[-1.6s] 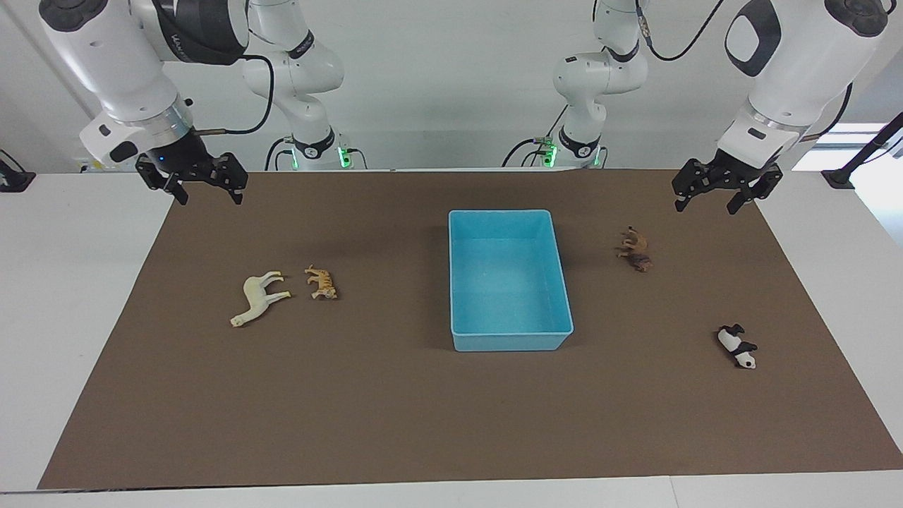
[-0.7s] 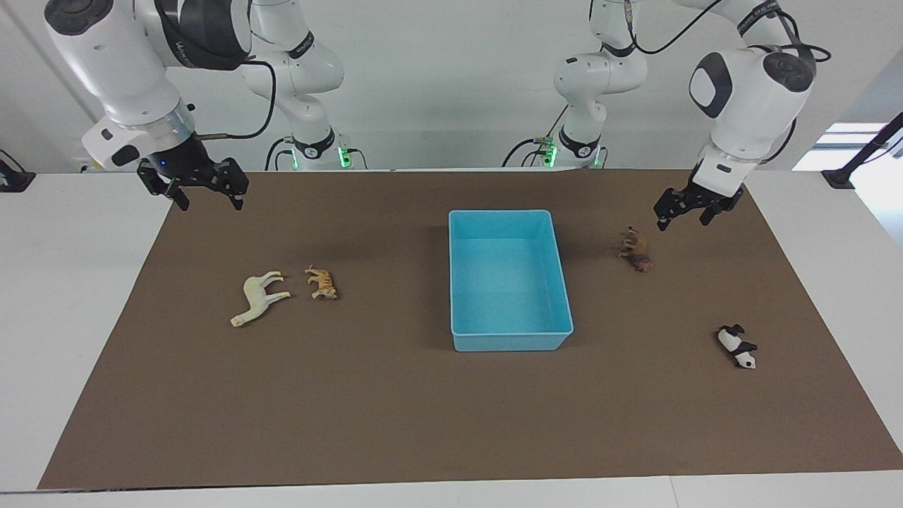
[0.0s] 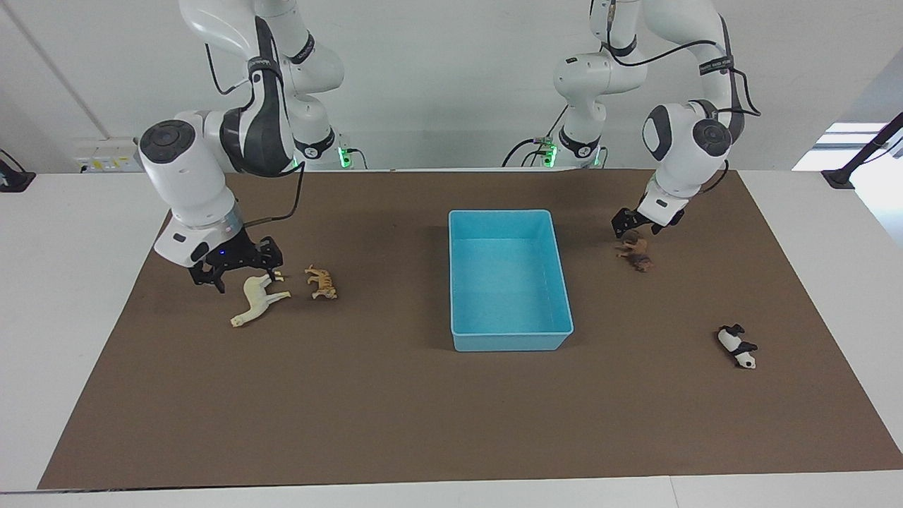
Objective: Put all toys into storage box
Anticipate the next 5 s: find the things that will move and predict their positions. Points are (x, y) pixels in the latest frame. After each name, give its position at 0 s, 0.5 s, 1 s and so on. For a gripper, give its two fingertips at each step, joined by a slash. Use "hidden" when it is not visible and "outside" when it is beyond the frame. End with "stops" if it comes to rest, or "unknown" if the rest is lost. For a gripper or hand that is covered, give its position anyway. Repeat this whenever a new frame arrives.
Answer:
cream toy horse: (260, 298) (260, 298) (260, 298) (259, 298) (258, 299) (265, 299) (355, 283) (461, 258) (498, 266) (500, 289) (506, 279)
brown toy lion: (636, 250) (636, 251) (637, 253) (638, 255) (612, 259) (526, 276) (499, 300) stops
robot's left gripper: (620, 236)/(653, 232) (614, 245)/(647, 242) (614, 251)/(647, 249) (621, 254)/(642, 253) (594, 251)/(615, 246) (507, 273)/(529, 265) (537, 278)/(567, 264) (686, 284)/(722, 273) (730, 320)/(767, 309) (734, 345)/(769, 333) (720, 346)/(753, 336)
robot's right gripper: (223, 289)/(270, 278) (233, 303)/(275, 290) (229, 302)/(269, 289) (236, 303)/(276, 292) (248, 302)/(268, 298) (254, 301)/(272, 298) (335, 287)/(355, 286) (459, 252)/(479, 250) (491, 267)/(510, 264) (466, 280)/(502, 274) (360, 306)/(405, 295)

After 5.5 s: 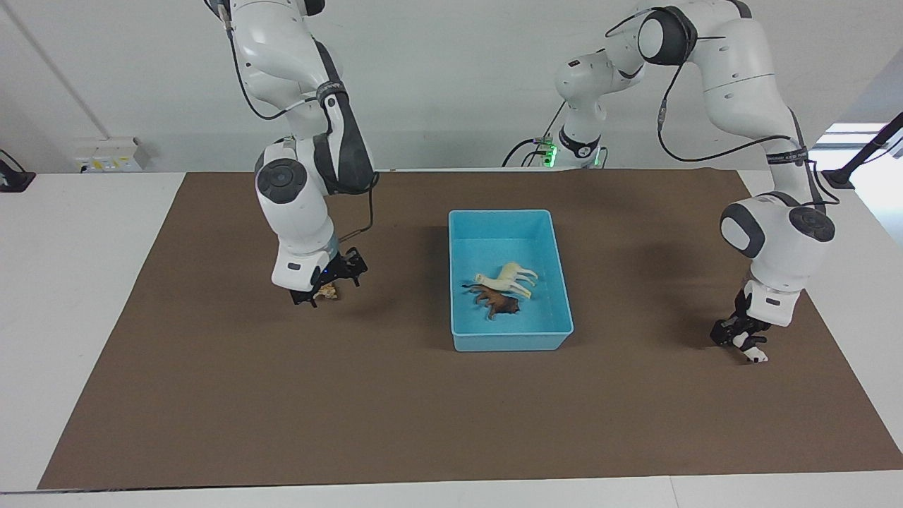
orange toy tiger: (322, 284) (322, 284) (322, 284) (322, 284) (324, 285) (374, 271) (444, 251) (489, 261) (499, 291) (502, 308) (502, 308)
brown toy lion: (495, 301) (495, 301) (495, 301) (486, 301) (483, 302) (483, 302) (483, 302) (483, 302) (477, 303) stops
black and white toy panda: (748, 344) (704, 329) (538, 272) (527, 296) stops
robot's left gripper: (728, 346)/(738, 342) (684, 332)/(690, 328) (512, 274)/(518, 269) (502, 266)/(525, 251) (554, 243)/(586, 223) (653, 222)/(691, 208) (673, 208)/(714, 200) (668, 203)/(710, 198) stops
robot's right gripper: (314, 305)/(353, 286) (298, 302)/(334, 284) (301, 297)/(337, 279) (303, 295)/(336, 278) (315, 294)/(336, 285) (327, 286)/(340, 282) (436, 255)/(452, 253) (490, 263)/(505, 262) (492, 272)/(518, 270) (441, 278)/(484, 275) (336, 255)/(384, 245)

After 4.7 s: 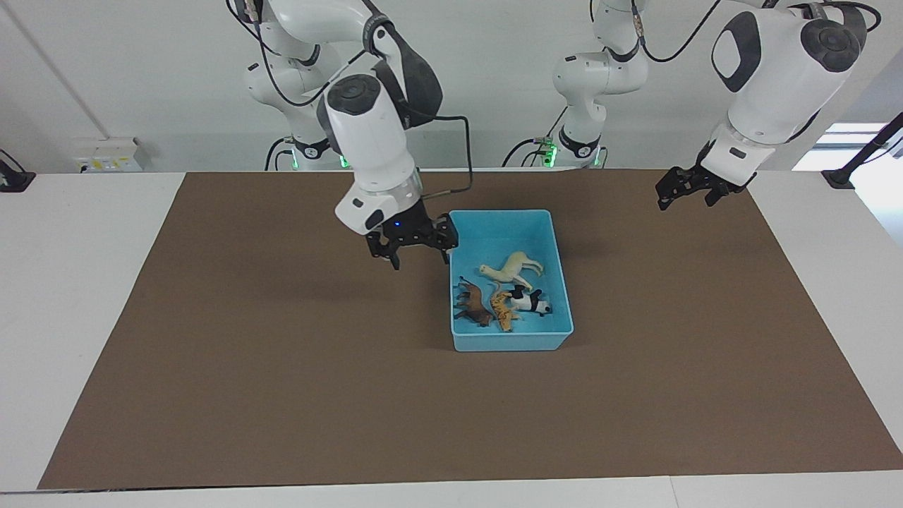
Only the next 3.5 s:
robot's right gripper: (398, 267)/(444, 262) (276, 245)/(326, 235) (228, 227)/(277, 222) (235, 229)/(282, 224) (211, 230)/(259, 224) (204, 230)/(254, 224) (204, 230)/(254, 224) (185, 229)/(234, 225)

